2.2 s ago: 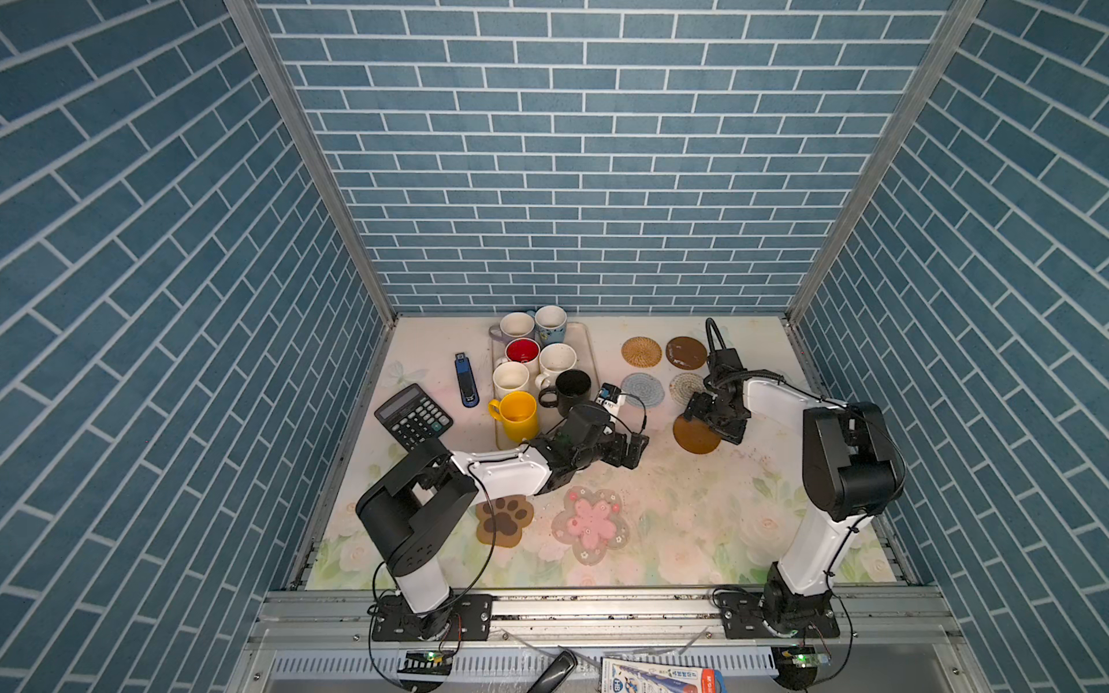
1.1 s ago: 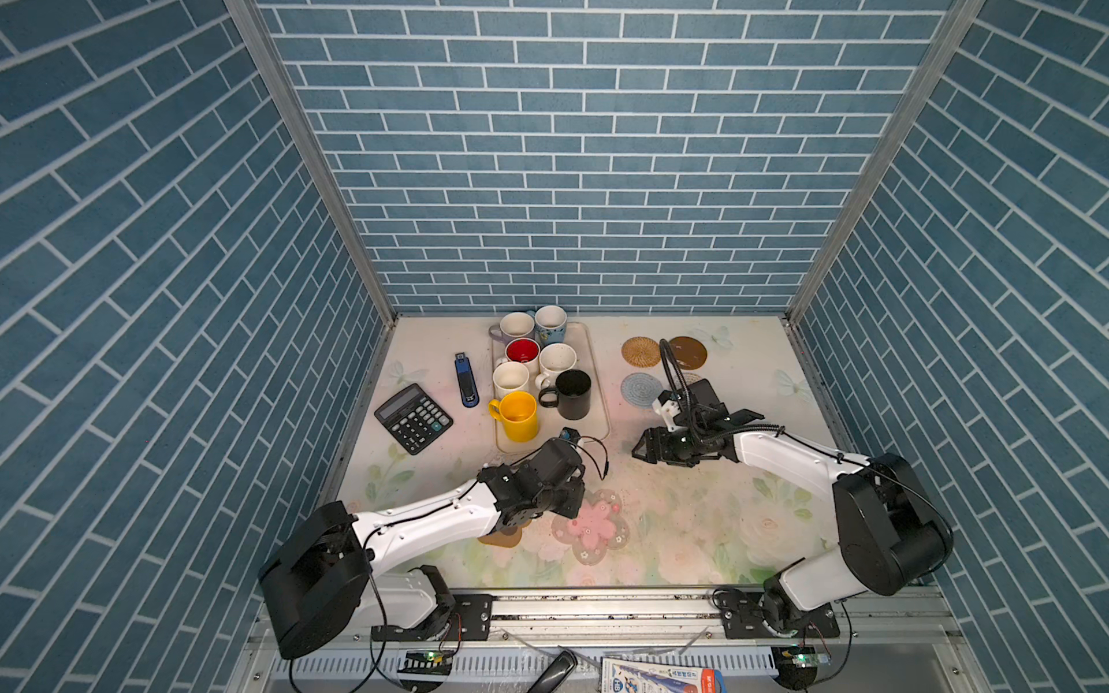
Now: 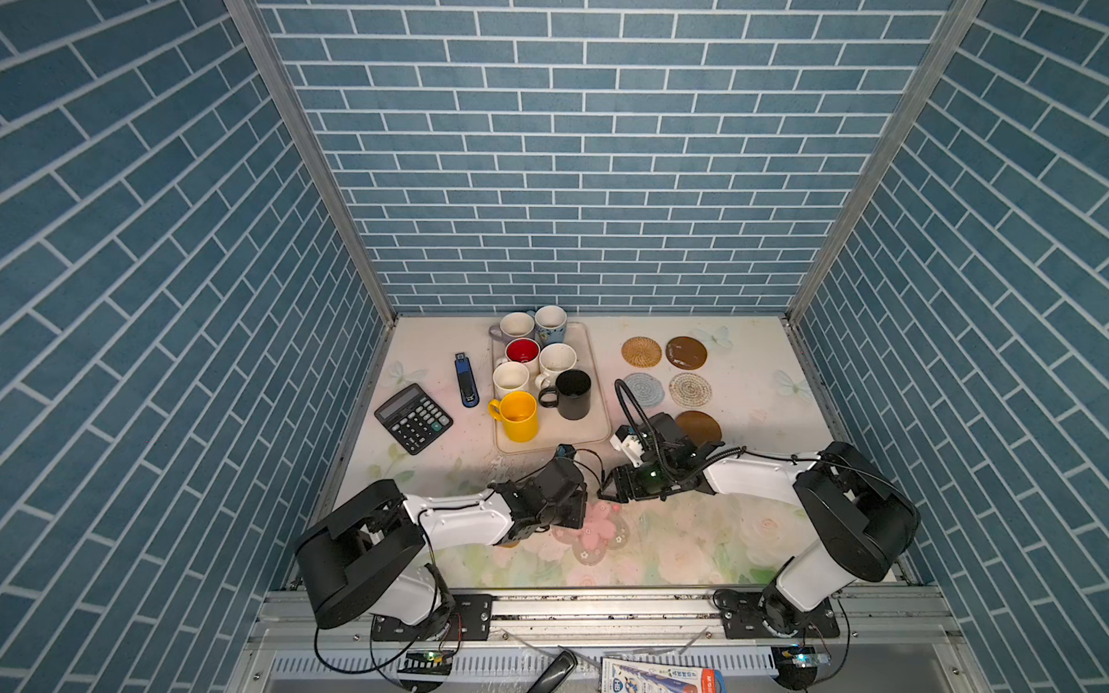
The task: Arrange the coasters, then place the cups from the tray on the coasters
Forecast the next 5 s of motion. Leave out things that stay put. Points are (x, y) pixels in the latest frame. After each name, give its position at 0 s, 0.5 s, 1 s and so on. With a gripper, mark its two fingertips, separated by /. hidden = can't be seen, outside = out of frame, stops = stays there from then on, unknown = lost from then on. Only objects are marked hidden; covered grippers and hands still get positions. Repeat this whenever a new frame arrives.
pink flower coaster: (591, 523) (591, 527) (586, 525) (627, 515) (668, 505) (689, 497) (696, 490) (702, 485) stops
robot's left gripper: (581, 506)/(582, 506) (584, 504)/(585, 505) (583, 504)/(586, 504) (567, 486)/(605, 495) (580, 465)/(620, 478) (584, 464)/(624, 478) (584, 465)/(624, 479) (585, 465)/(624, 479) (565, 464)/(605, 472) (496, 482)/(539, 477) (466, 519)/(505, 508)
robot's right gripper: (598, 497)/(617, 495) (601, 503)/(611, 503) (606, 508)/(608, 508) (627, 499)/(630, 499) (693, 493)/(697, 493) (726, 484)/(730, 485) (732, 485)/(736, 486) (725, 480)/(746, 487) (727, 466)/(752, 474) (697, 432)/(734, 446) (677, 415)/(709, 426)

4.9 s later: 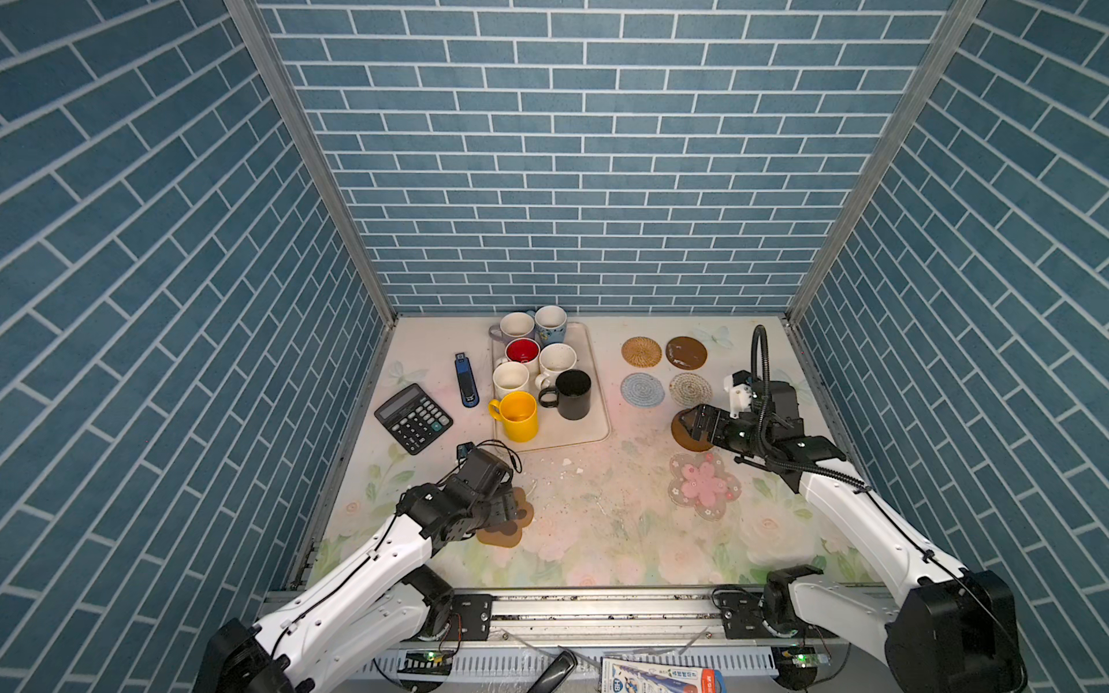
brown paw coaster: (504, 518) (504, 518) (504, 518) (504, 518) (504, 518) (507, 517) (513, 513) (519, 509) (541, 497) (580, 476) (587, 475)
robot's left gripper: (470, 512)/(510, 502) (467, 534)/(495, 523) (479, 530)/(502, 521) (478, 528)/(501, 520) (477, 526)/(499, 518) (487, 521)/(508, 515) (473, 522)/(498, 514) (484, 525)/(506, 518) (517, 509)/(537, 502) (576, 482)/(595, 477) (610, 466)/(633, 462)

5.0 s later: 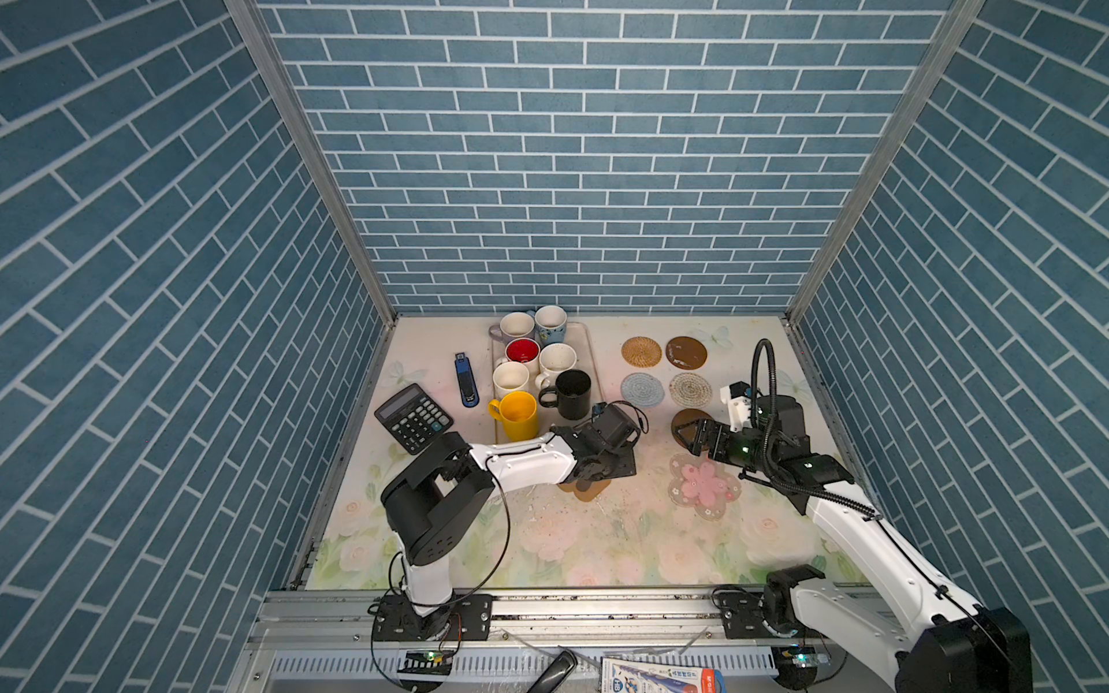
brown paw coaster: (587, 475) (588, 475) (590, 474) (604, 467) (628, 451) (633, 442) (631, 442) (631, 442) (631, 442) (635, 441) (641, 439)
robot's left gripper: (610, 466)/(633, 462) (562, 479)/(589, 475) (549, 489)/(569, 484) (574, 477)/(592, 474) (620, 467)/(637, 464) (623, 444)/(654, 444) (559, 457)/(601, 458) (509, 476)/(549, 470) (502, 484)/(541, 476) stops
robot's right gripper: (675, 431)/(705, 439) (672, 434)/(704, 443) (665, 435)/(698, 443) (667, 437)/(701, 446) (670, 440)/(703, 449) (669, 449)/(704, 457) (644, 449)/(682, 449) (614, 456)/(650, 447) (604, 453)/(639, 440) (608, 450)/(644, 436) (617, 442)/(653, 431)

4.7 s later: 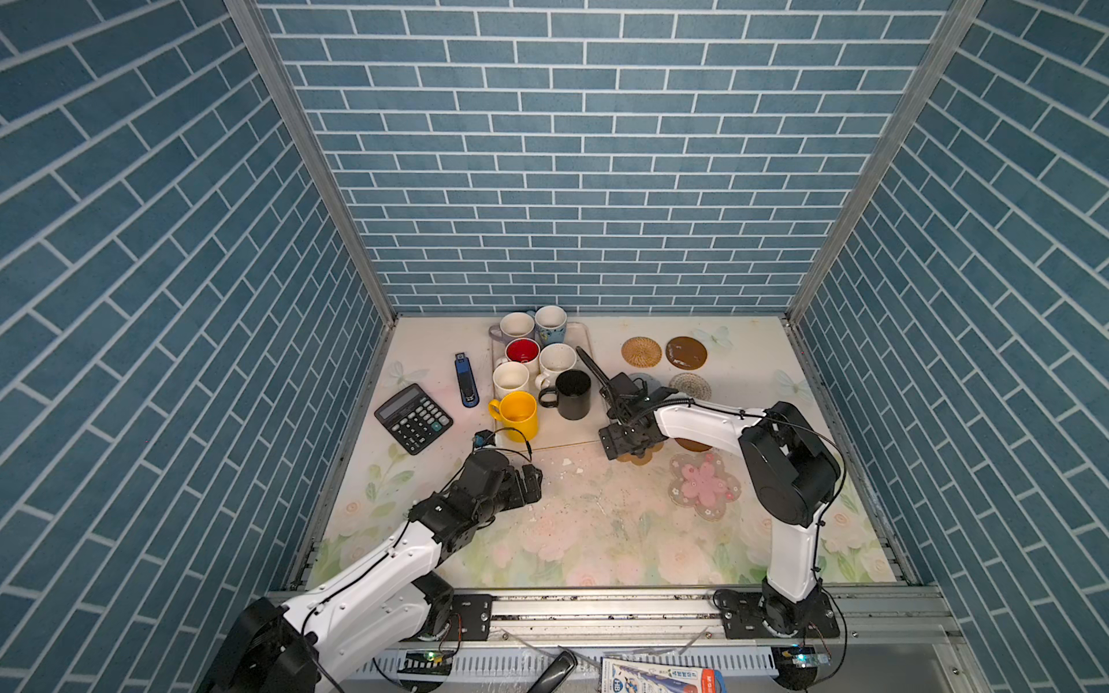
black mug: (570, 393) (570, 393) (570, 393) (570, 393) (570, 393) (570, 393) (570, 394) (570, 399) (572, 409) stops
wide pale grey mug: (515, 329) (515, 329) (515, 329) (515, 329) (515, 329) (515, 329) (515, 329) (521, 329) (534, 334) stops
light blue patterned mug: (551, 324) (551, 324) (551, 324) (551, 324) (551, 324) (551, 324) (551, 324) (557, 328) (570, 335) stops
robot's left gripper: (502, 484)/(541, 475) (502, 483)/(541, 475) (494, 468)/(526, 459) (471, 451)/(506, 434) (467, 420)/(504, 401) (471, 415)/(507, 397) (471, 412)/(507, 394) (468, 424)/(503, 406) (462, 441)/(499, 423) (459, 447)/(495, 429) (476, 448)/(497, 438)
robot's right gripper: (611, 448)/(646, 434) (616, 442)/(652, 430) (617, 424)/(642, 417) (611, 375)/(625, 375) (593, 373)/(605, 374) (591, 373)/(598, 374) (593, 376)/(594, 377) (597, 381)/(598, 382) (603, 395)/(605, 395) (605, 402)/(606, 402) (593, 404)/(609, 403)

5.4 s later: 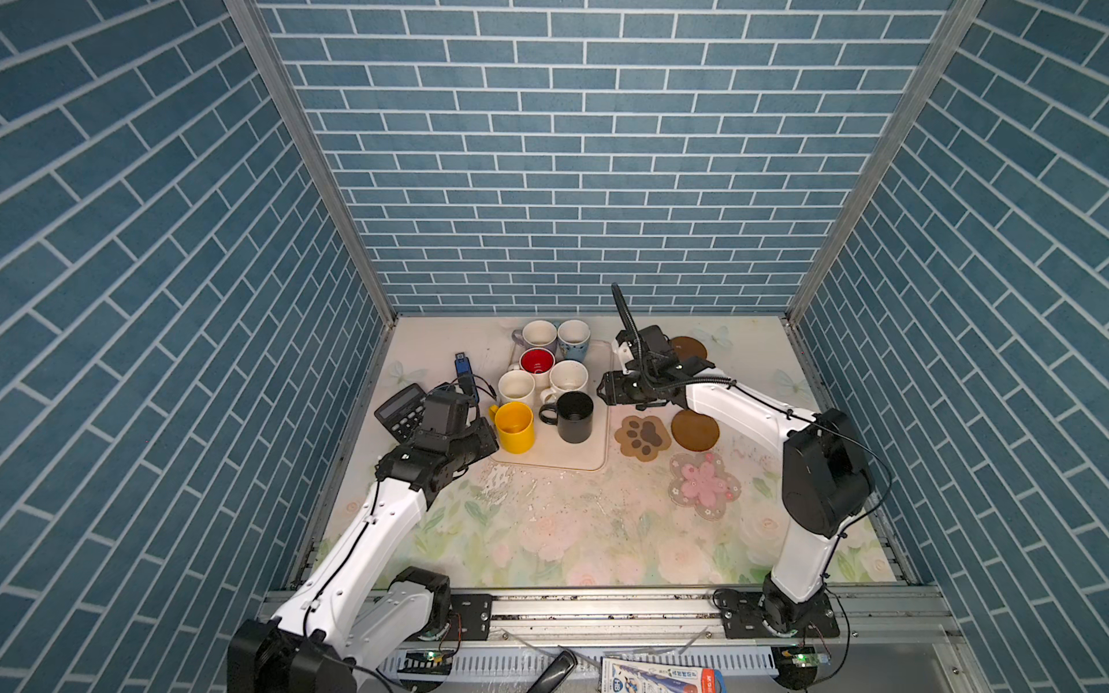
robot's left gripper: (487, 436)/(492, 434) (487, 426)/(488, 426) (491, 403)/(506, 397) (521, 396)/(534, 392) (539, 394)/(544, 393) (547, 402)/(549, 401) (557, 405)/(559, 404) (564, 417)/(566, 417) (575, 435)/(577, 435) (566, 422)/(571, 422) (527, 437)/(550, 436)
robot's right gripper: (597, 393)/(618, 392) (605, 416)/(627, 414) (600, 419)/(623, 417) (599, 424)/(622, 421) (596, 422)/(618, 419) (593, 425)/(615, 422) (592, 428)/(614, 426) (592, 431)/(615, 429) (595, 433)/(617, 431) (603, 435)/(626, 433) (589, 432)/(615, 429)

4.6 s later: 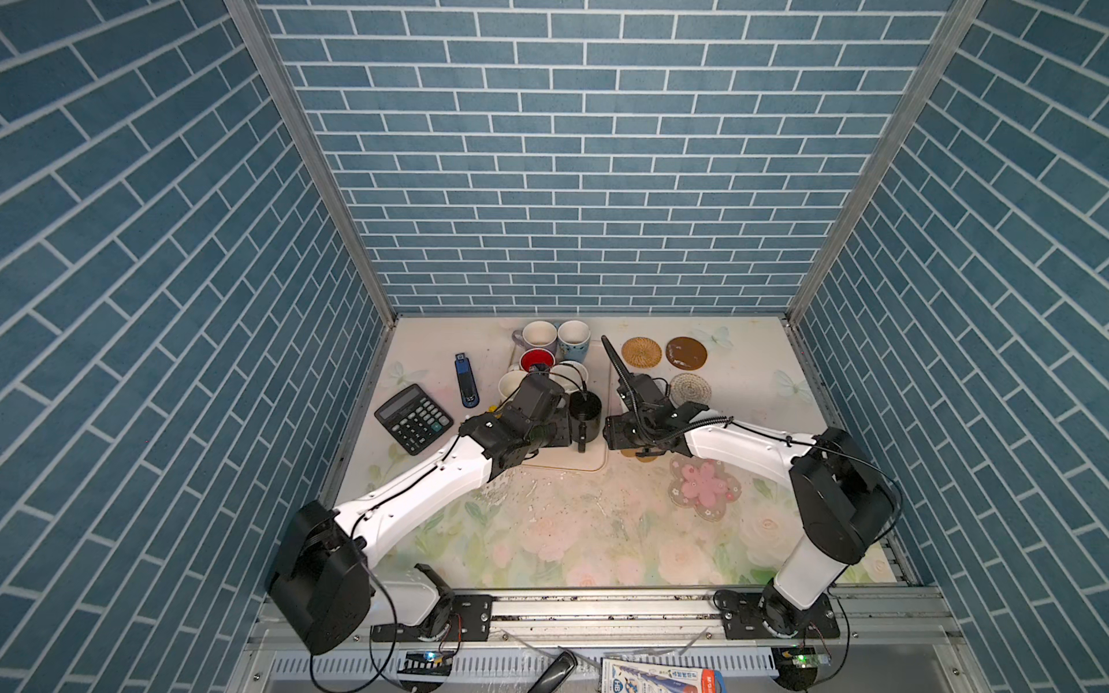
black mug: (584, 418) (584, 418) (584, 418) (584, 417) (587, 413) (598, 402) (629, 380) (648, 367) (651, 350) (646, 338) (646, 338)
robot's left gripper: (557, 423)/(568, 422) (523, 439)/(547, 438) (515, 449)/(540, 448) (519, 450)/(538, 449) (520, 450)/(536, 449) (515, 441)/(530, 440) (531, 418)/(545, 417) (563, 372)/(576, 372) (564, 341)/(577, 341) stops
robot's right gripper: (603, 434)/(627, 431) (584, 430)/(611, 428) (582, 432)/(602, 432) (588, 435)/(594, 434) (589, 435)/(596, 434) (599, 422)/(606, 420) (641, 401)/(648, 400) (661, 388)/(668, 387) (646, 349)/(652, 348) stops

